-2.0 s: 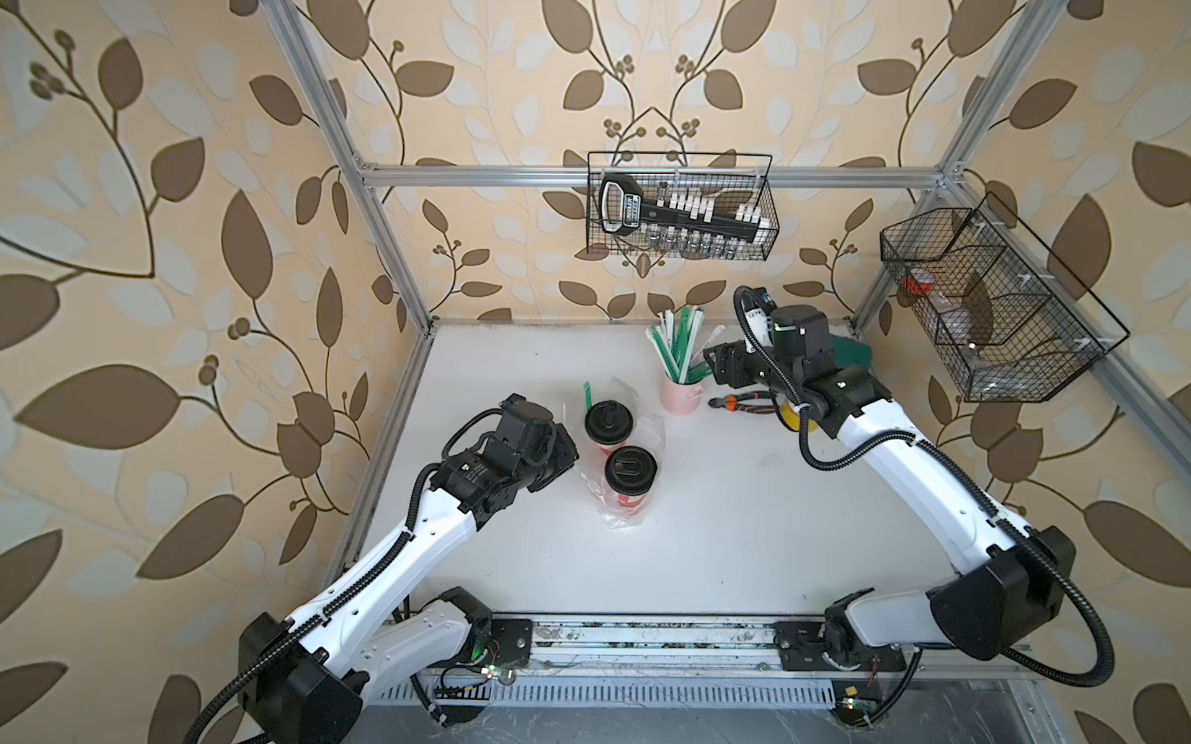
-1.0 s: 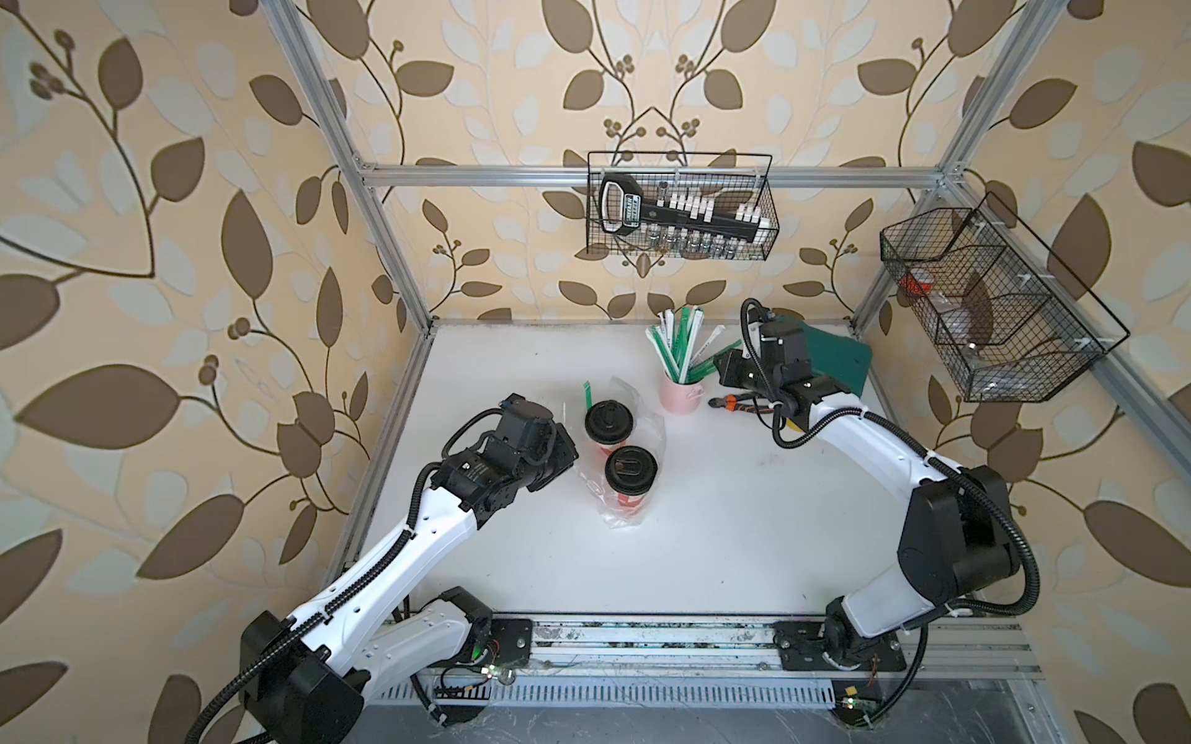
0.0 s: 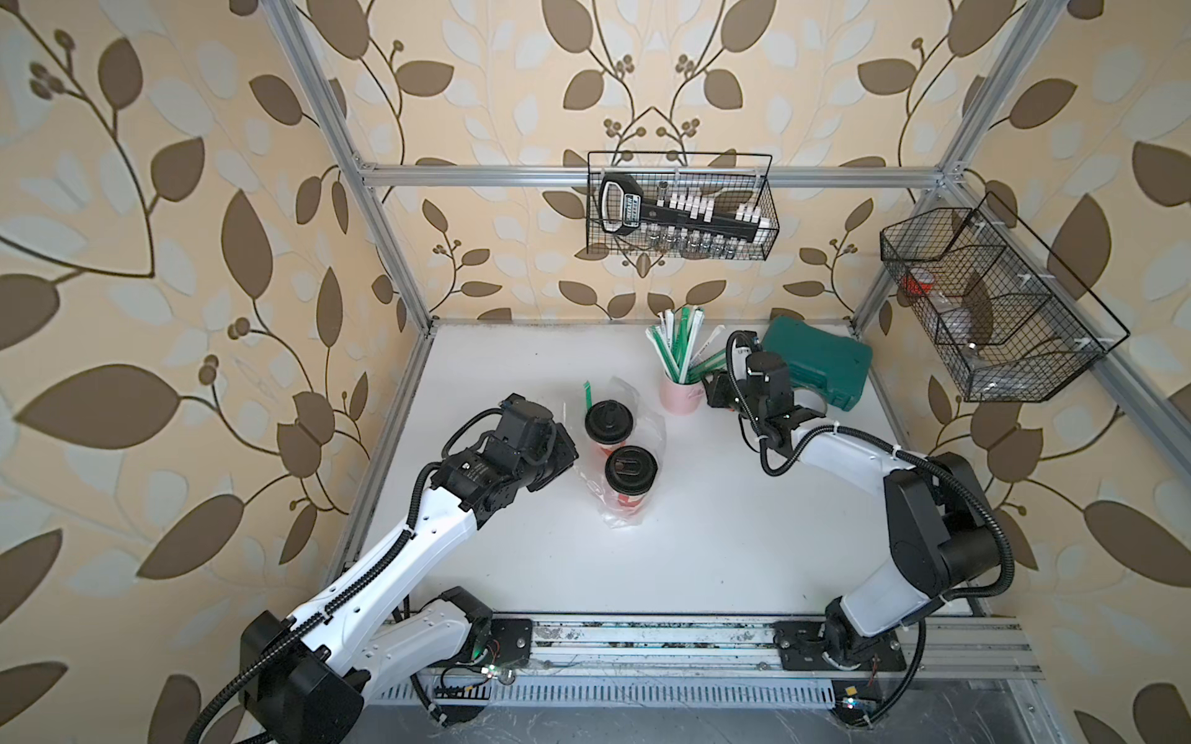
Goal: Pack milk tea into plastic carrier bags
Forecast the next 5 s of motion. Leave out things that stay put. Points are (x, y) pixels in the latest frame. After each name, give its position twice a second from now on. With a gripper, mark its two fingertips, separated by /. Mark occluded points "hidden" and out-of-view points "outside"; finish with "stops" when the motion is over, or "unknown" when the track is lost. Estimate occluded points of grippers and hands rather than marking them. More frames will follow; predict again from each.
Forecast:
green wrapped straw: (696, 376) (698, 374) (704, 366) (716, 344) (699, 372) (644, 453) (649, 473) (643, 477) (636, 484) (628, 494) (642, 508)
robot's right gripper: (702, 374)/(714, 374) (709, 365)/(710, 365) (713, 350)/(714, 350) (736, 320)/(737, 319) (720, 345)/(721, 345) (654, 431)/(655, 430) (654, 444)/(656, 443) (647, 450)/(648, 448) (631, 464)/(632, 463) (614, 487)/(617, 479) (622, 481)/(624, 475)

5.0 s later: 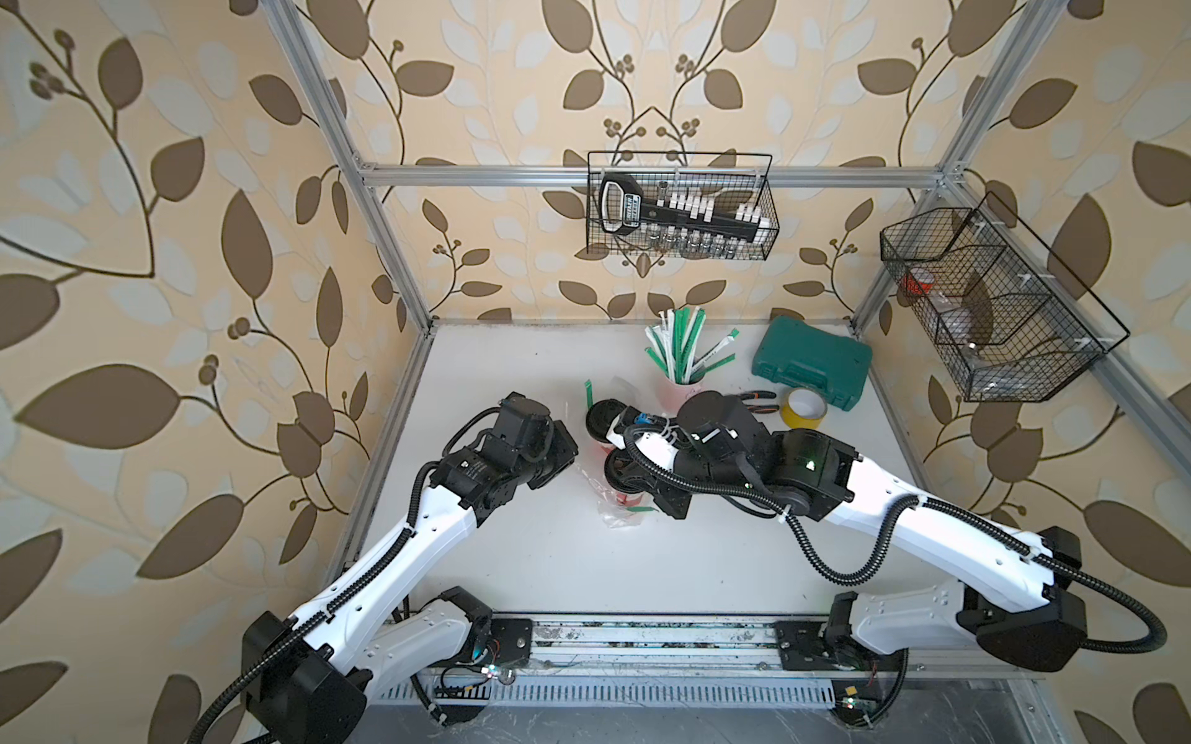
green wrapped straw: (642, 508) hidden hidden hidden hidden (618, 504) stops
robot's left gripper: (575, 447)/(576, 446) (575, 447)/(576, 446) (575, 446)/(576, 445) (575, 446)/(576, 445) (576, 447)/(577, 446) (577, 446)/(579, 445) (576, 449)/(582, 445) (570, 456)/(591, 439) (564, 460)/(597, 433) (554, 451)/(593, 423) (519, 429)/(564, 403)
robot's right gripper: (622, 481)/(624, 475) (624, 502)/(632, 481) (625, 511)/(628, 501) (618, 504)/(619, 502) (618, 504)/(619, 502) (607, 495)/(620, 471) (629, 443)/(651, 424) (632, 431)/(654, 415) (629, 431)/(651, 415) (633, 426)/(656, 410) (635, 415)/(671, 391)

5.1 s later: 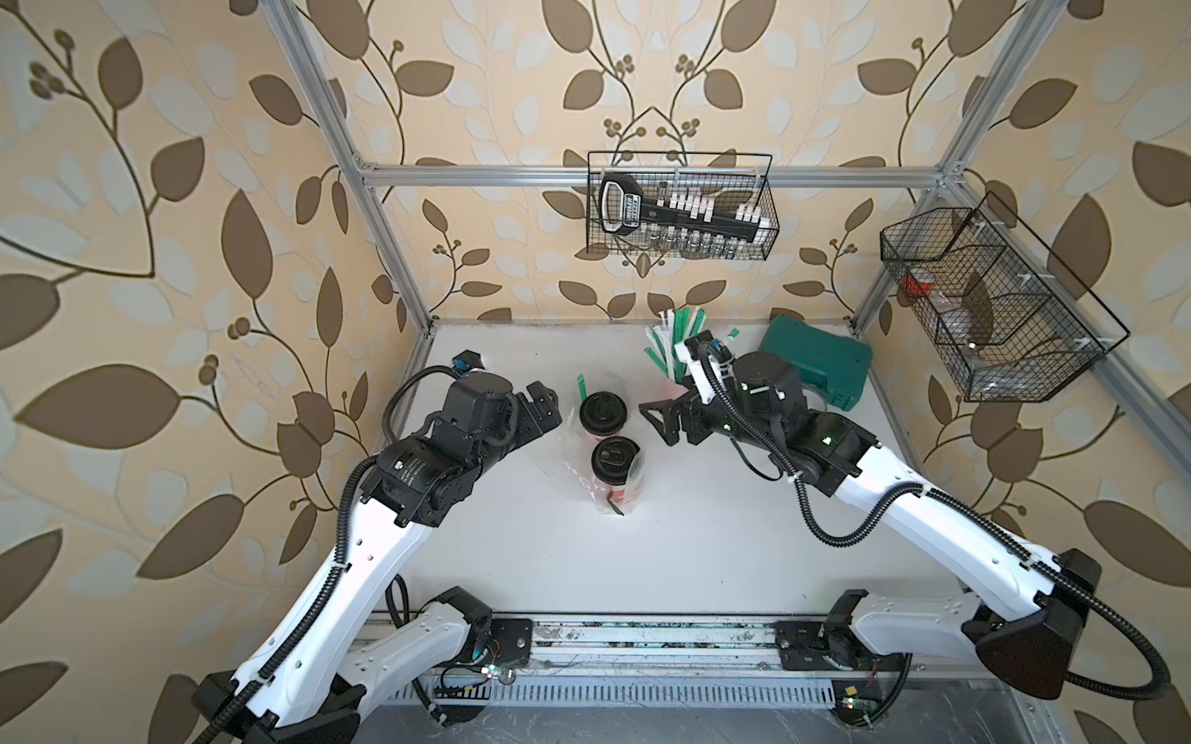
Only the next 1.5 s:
robot's left gripper: (507, 422)/(554, 396) (427, 433)/(479, 401) (440, 465)/(485, 448) (477, 441)/(521, 435)
robot's right gripper: (642, 407)/(681, 382) (804, 378)/(856, 392) (795, 433)/(842, 446) (786, 423)/(832, 431)

